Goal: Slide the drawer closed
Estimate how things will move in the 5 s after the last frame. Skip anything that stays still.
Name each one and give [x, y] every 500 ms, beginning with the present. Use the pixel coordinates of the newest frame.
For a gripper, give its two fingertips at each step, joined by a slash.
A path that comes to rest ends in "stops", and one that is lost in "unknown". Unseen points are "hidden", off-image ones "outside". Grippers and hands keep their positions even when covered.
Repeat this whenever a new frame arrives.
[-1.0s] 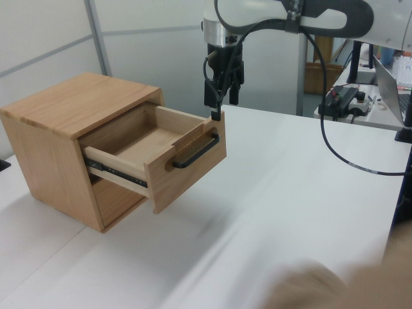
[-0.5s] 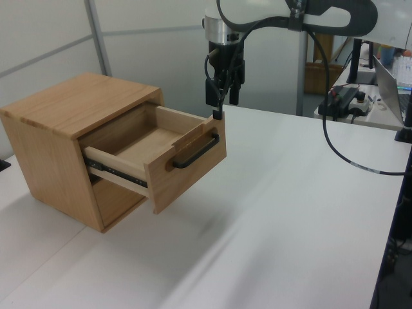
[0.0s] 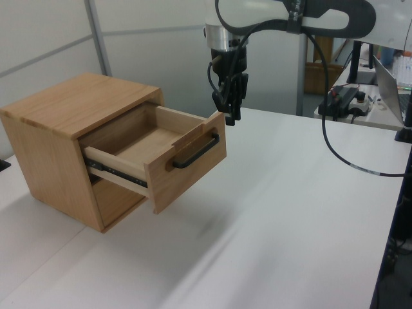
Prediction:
wooden drawer with black handle: [156, 149] [156, 149] [156, 149] [153, 147] [131, 140] [110, 133] [100, 129] stops
gripper: [237, 118]/[230, 124] [235, 135]/[235, 135] [229, 149]/[229, 150] [211, 148]/[211, 148] [183, 150]/[183, 150] [152, 143]/[152, 143] [137, 139]/[137, 139] [136, 139]/[136, 140] [154, 135]/[153, 135] [213, 135]/[210, 137] [228, 124]/[215, 136]

